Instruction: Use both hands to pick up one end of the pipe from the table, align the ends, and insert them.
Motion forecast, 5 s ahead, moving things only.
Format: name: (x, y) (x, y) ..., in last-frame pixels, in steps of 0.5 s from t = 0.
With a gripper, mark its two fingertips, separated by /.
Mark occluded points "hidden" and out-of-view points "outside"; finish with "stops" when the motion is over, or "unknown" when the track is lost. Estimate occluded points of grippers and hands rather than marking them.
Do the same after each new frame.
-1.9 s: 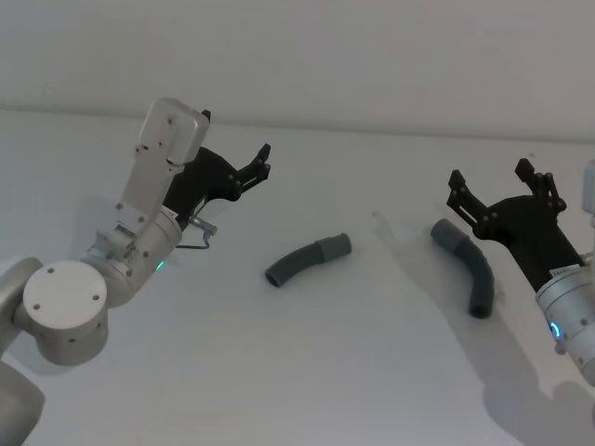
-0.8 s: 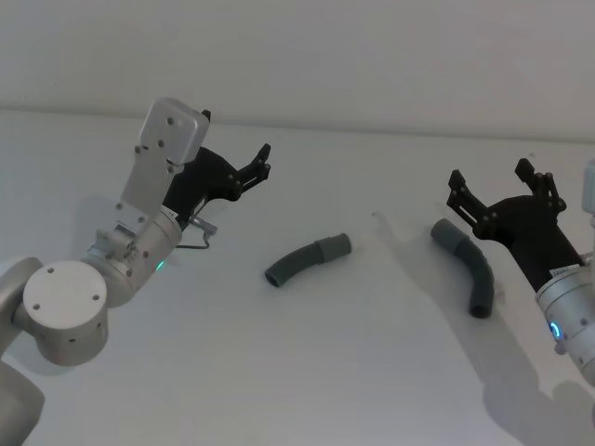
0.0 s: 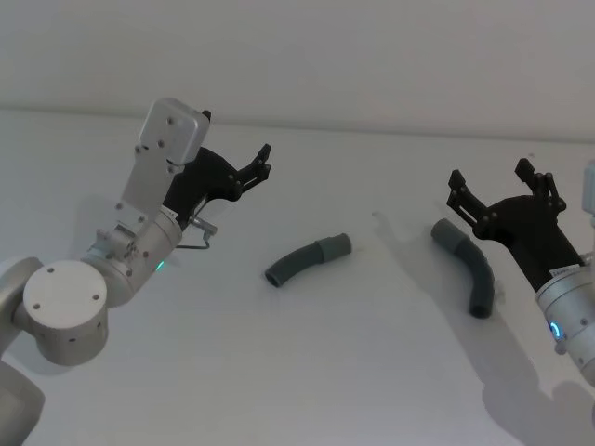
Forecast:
robot's left gripper: (210, 115)/(267, 149) (236, 127)/(287, 167) (271, 151)/(311, 200) (289, 182)/(323, 234) (298, 201)/(331, 251) (306, 214)/(337, 264) (311, 220)/(341, 269) (314, 225)/(345, 273) (318, 231)/(346, 273) (325, 241)/(339, 263) (326, 244)/(337, 261)

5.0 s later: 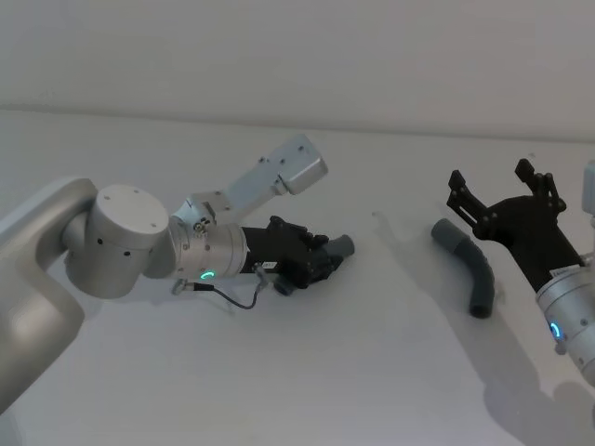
gray hose with white connector: (322, 260) (322, 260) (322, 260) (322, 260) (322, 260) (322, 260) (322, 260) (322, 260) (322, 260) (322, 258) (324, 247)
robot's right gripper: (455, 174)/(520, 161) (466, 196)/(529, 178) (466, 220)/(527, 202) (460, 234)/(519, 219) (455, 252)/(512, 238) (451, 260)/(506, 248) (445, 263)/(500, 252) (445, 264)/(492, 253) (456, 261)/(479, 256) (463, 261)/(473, 259) (458, 251)/(468, 248)

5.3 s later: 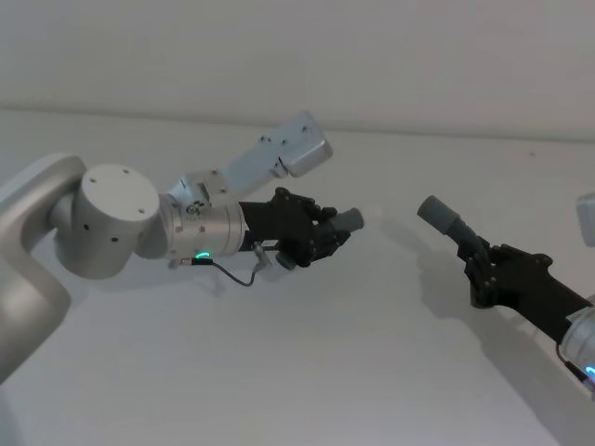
gray hose with white connector: (327, 232) (324, 240) (322, 248) (320, 256) (326, 259) (332, 262) (337, 265) stops
gray hose with open socket: (463, 243) (467, 266) (470, 289) (473, 306) (474, 308) (473, 308) (470, 306) (469, 302) (469, 297) (469, 298) (467, 302)
robot's left gripper: (335, 216)/(345, 235) (335, 210)/(342, 232) (333, 228)/(336, 251) (333, 243)/(334, 267) (337, 245)/(338, 269) (350, 250)/(349, 274) (353, 253)/(351, 276) (355, 255)/(353, 279) (354, 254)/(353, 277) (355, 251)/(353, 274) (351, 254)/(349, 277)
robot's right gripper: (463, 243)/(472, 240) (470, 268)/(478, 262) (473, 298)/(478, 289) (474, 307)/(479, 298) (475, 310)/(479, 301) (473, 310)/(478, 301) (470, 307)/(475, 298) (468, 302)/(473, 293) (469, 298)/(474, 289) (470, 300)/(474, 291) (468, 304)/(473, 295)

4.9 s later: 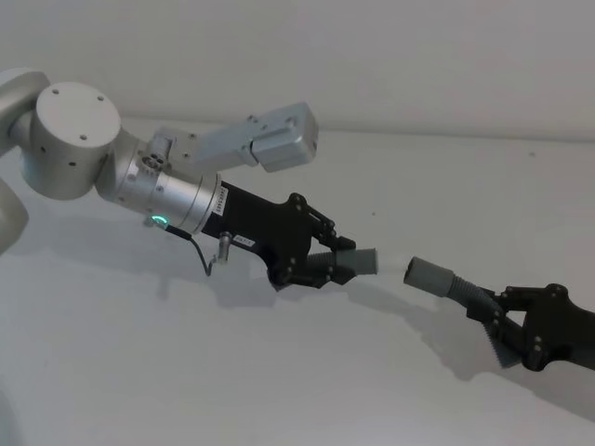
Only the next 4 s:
gray hose with white connector: (337, 265) (333, 272) (331, 277) (329, 277) (331, 282) (329, 285) (327, 283) (327, 280) (329, 276)
gray hose with open socket: (467, 302) (467, 304) (465, 308) (463, 315) (461, 315) (458, 312) (455, 310) stops
robot's left gripper: (352, 252)/(350, 276) (349, 261)/(346, 284) (346, 265)/(343, 288) (345, 265)/(341, 289) (347, 270)/(344, 293) (346, 273)/(342, 296) (342, 272)/(337, 295) (345, 267)/(341, 289) (347, 264)/(342, 287)
robot's right gripper: (469, 304)/(473, 294) (468, 305)/(472, 296) (466, 310)/(470, 301) (463, 317)/(466, 307) (461, 317)/(464, 307) (459, 313)/(462, 303) (456, 310)/(459, 301) (454, 314)/(457, 304) (453, 315)/(456, 305)

